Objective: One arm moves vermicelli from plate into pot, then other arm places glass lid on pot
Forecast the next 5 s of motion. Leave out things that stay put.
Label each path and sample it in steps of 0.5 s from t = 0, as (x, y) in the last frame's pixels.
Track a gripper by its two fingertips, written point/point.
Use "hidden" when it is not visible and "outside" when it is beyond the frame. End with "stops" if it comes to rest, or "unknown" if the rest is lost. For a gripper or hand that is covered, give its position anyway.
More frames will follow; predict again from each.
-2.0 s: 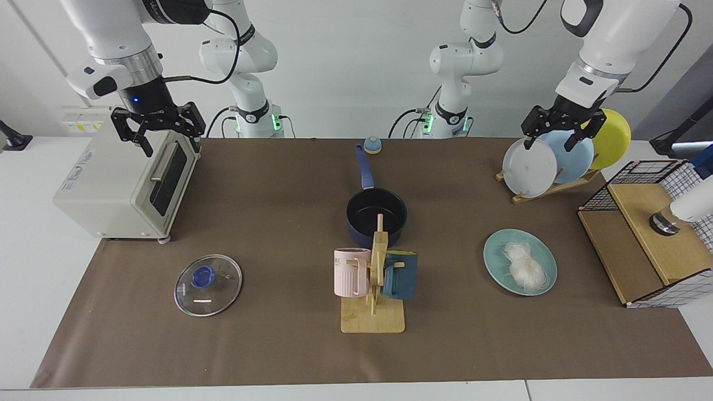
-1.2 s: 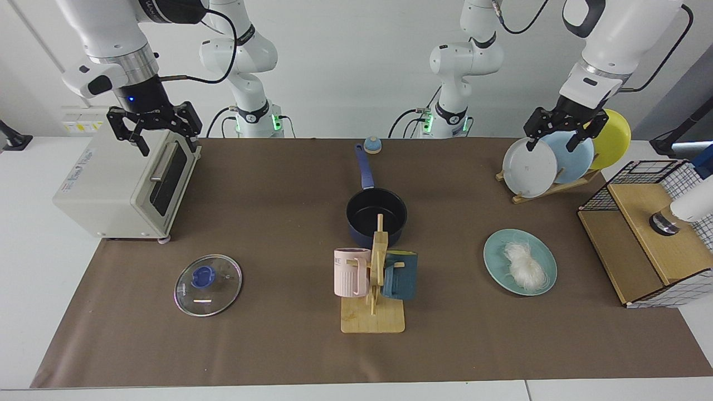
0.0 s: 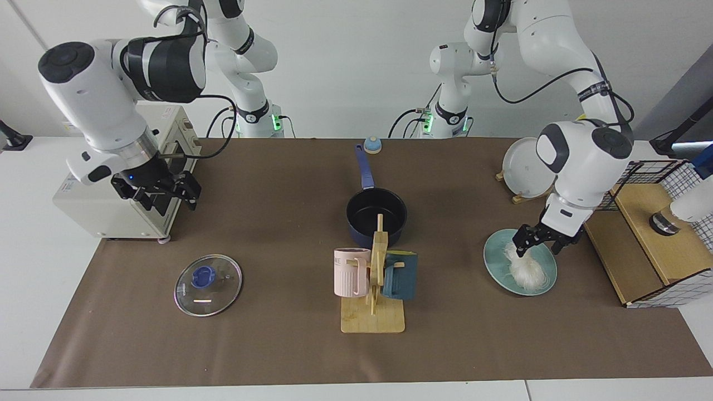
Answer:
white vermicelli bundle: (525, 265) (527, 268) (527, 269) (523, 244) (461, 200) (402, 202) (381, 210) (376, 218) stops
glass lid with blue knob: (208, 285) (208, 285) (208, 285) (208, 285) (208, 285) (208, 285) (207, 283) (204, 271) (199, 247) (241, 213) (300, 191)
robot's left gripper: (522, 252)/(554, 249) (512, 270)/(543, 267) (512, 274)/(531, 271) (515, 251)/(527, 248) (444, 202)/(458, 199) (383, 203)/(396, 202) (370, 209)/(382, 209) (368, 220)/(379, 220) (365, 220)/(390, 219) (420, 205)/(452, 200) (500, 180)/(534, 176)
robot's right gripper: (152, 206)/(193, 206) (161, 244)/(200, 245) (177, 271)/(213, 272) (187, 276)/(221, 277) (191, 278)/(225, 278) (192, 281)/(224, 282) (202, 283)/(217, 283) (195, 263)/(211, 263) (192, 233)/(209, 232) (232, 207)/(249, 206) (295, 188)/(311, 189)

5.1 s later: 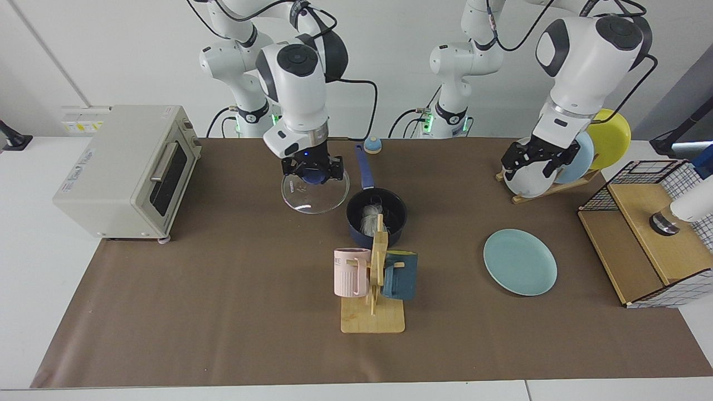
glass lid with blue knob: (315, 187) (358, 177) (373, 196) (379, 207) stops
robot's right gripper: (309, 184)/(325, 185) (352, 174)/(367, 177) (367, 191)/(381, 196) (373, 206)/(386, 210) (369, 208)/(383, 213) (369, 208)/(382, 213) (370, 208)/(383, 213) (370, 209)/(383, 214) (363, 206)/(385, 215) (351, 193)/(382, 205) (308, 177)/(344, 184)

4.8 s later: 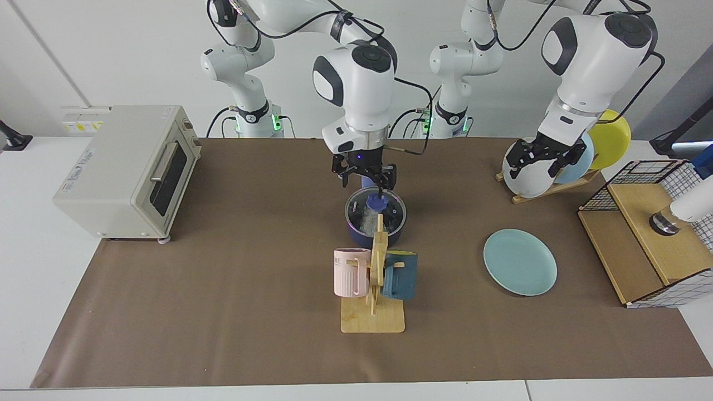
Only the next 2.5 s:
robot's right gripper: (338, 182)/(372, 191) (264, 182)/(303, 184) (177, 179)/(220, 176) (159, 141)/(201, 139) (164, 127)/(205, 125) (165, 122)/(206, 121)

